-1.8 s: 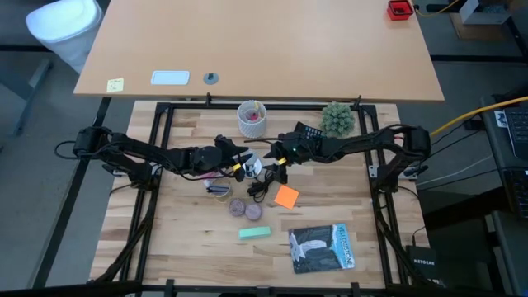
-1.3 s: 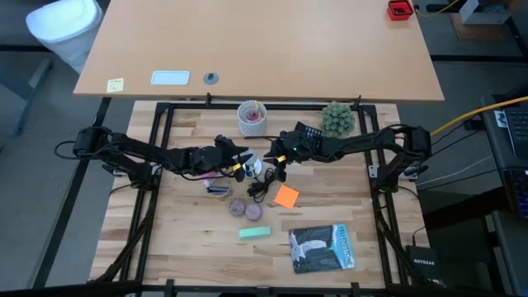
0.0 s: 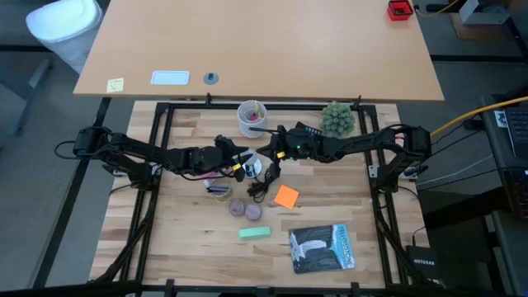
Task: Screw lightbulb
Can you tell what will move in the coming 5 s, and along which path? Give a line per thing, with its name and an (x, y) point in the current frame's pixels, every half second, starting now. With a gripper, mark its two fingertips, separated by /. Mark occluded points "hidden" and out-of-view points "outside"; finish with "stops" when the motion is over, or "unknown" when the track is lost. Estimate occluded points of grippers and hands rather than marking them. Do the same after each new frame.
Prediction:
robot's left gripper: (248, 152)/(251, 157) (248, 152)/(251, 157) (247, 152)/(251, 157) (248, 148)/(251, 154) (246, 153)/(249, 159) (243, 165)/(243, 166) (243, 160)/(243, 160) (241, 157)/(241, 157) (239, 154)/(239, 154) stops

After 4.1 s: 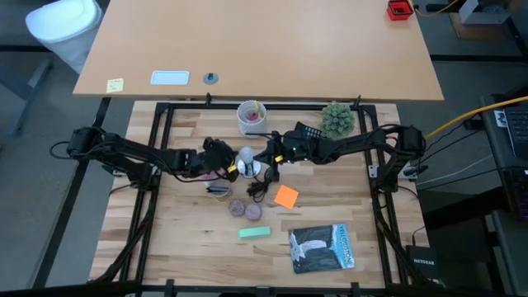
robot's right gripper: (253, 159)/(253, 159) (254, 159)/(254, 158) (254, 157)/(254, 157) (255, 148)/(255, 147) (256, 140)/(256, 140) (253, 144)/(253, 144) (253, 148)/(253, 147) (253, 150)/(253, 150) (252, 157)/(252, 157) (252, 161)/(252, 160) (253, 156)/(253, 156)

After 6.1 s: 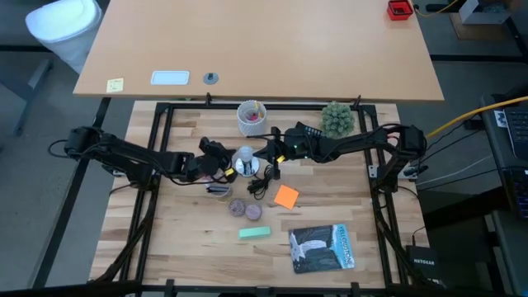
robot's left gripper: (236, 151)/(236, 151) (238, 159)/(238, 159) (243, 161)/(243, 161) (241, 159)/(241, 159) (238, 156)/(238, 156) (236, 152)/(236, 152) (239, 159)/(239, 159) (241, 159)/(241, 159) (237, 155)/(237, 155) (236, 152)/(236, 152) (235, 150)/(235, 150)
robot's right gripper: (253, 154)/(253, 154) (256, 140)/(256, 140) (254, 146)/(254, 146) (253, 150)/(253, 150) (252, 158)/(252, 158) (251, 155)/(251, 155) (255, 144)/(255, 144) (252, 150)/(252, 150) (252, 157)/(252, 157) (251, 159)/(251, 159) (253, 143)/(253, 143)

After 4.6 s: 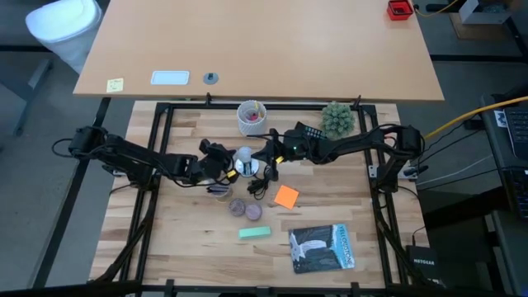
robot's left gripper: (236, 151)/(236, 151) (236, 154)/(236, 154) (241, 163)/(242, 163) (241, 162)/(241, 162) (240, 158)/(240, 158) (238, 154)/(238, 154) (235, 149)/(235, 149) (239, 160)/(239, 160) (239, 157)/(239, 157) (238, 151)/(238, 151) (237, 150)/(237, 150)
robot's right gripper: (251, 157)/(251, 157) (254, 142)/(254, 142) (253, 145)/(253, 145) (253, 148)/(253, 148) (252, 153)/(252, 153) (251, 162)/(251, 162) (251, 154)/(251, 154) (253, 145)/(253, 145) (252, 153)/(252, 153) (250, 162)/(250, 162) (251, 150)/(251, 149)

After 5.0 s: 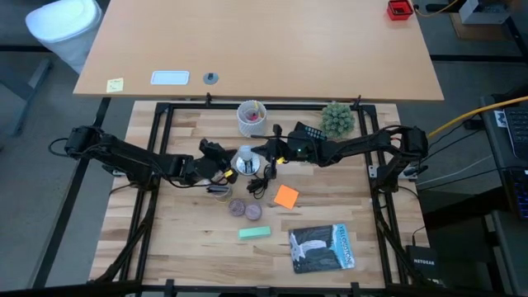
robot's left gripper: (237, 150)/(237, 150) (242, 160)/(242, 160) (241, 157)/(241, 157) (238, 154)/(238, 154) (238, 153)/(238, 153) (237, 154)/(237, 154) (241, 159)/(241, 159) (240, 155)/(240, 155) (238, 148)/(238, 148) (236, 148)/(236, 148) (240, 159)/(240, 159)
robot's right gripper: (251, 150)/(251, 149) (253, 145)/(253, 145) (252, 150)/(252, 150) (250, 163)/(251, 163) (250, 163)/(250, 163) (253, 147)/(253, 147) (254, 145)/(254, 145) (252, 153)/(252, 153) (250, 164)/(250, 164) (254, 143)/(254, 143) (254, 147)/(254, 147)

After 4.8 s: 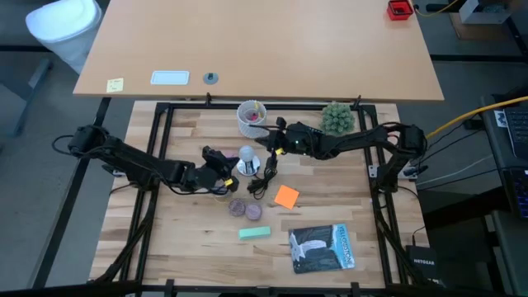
robot's left gripper: (239, 158)/(239, 158) (240, 157)/(240, 157) (238, 150)/(238, 150) (235, 143)/(235, 143) (240, 160)/(240, 160) (240, 158)/(240, 158) (239, 149)/(239, 149) (240, 151)/(240, 151) (243, 160)/(243, 160) (242, 158)/(242, 158) (239, 156)/(239, 156)
robot's right gripper: (255, 141)/(255, 141) (252, 152)/(252, 152) (250, 163)/(250, 163) (254, 146)/(254, 145) (255, 142)/(255, 142) (252, 154)/(252, 154) (249, 166)/(249, 166) (253, 143)/(253, 143) (254, 148)/(254, 148) (252, 155)/(252, 155) (249, 169)/(249, 168)

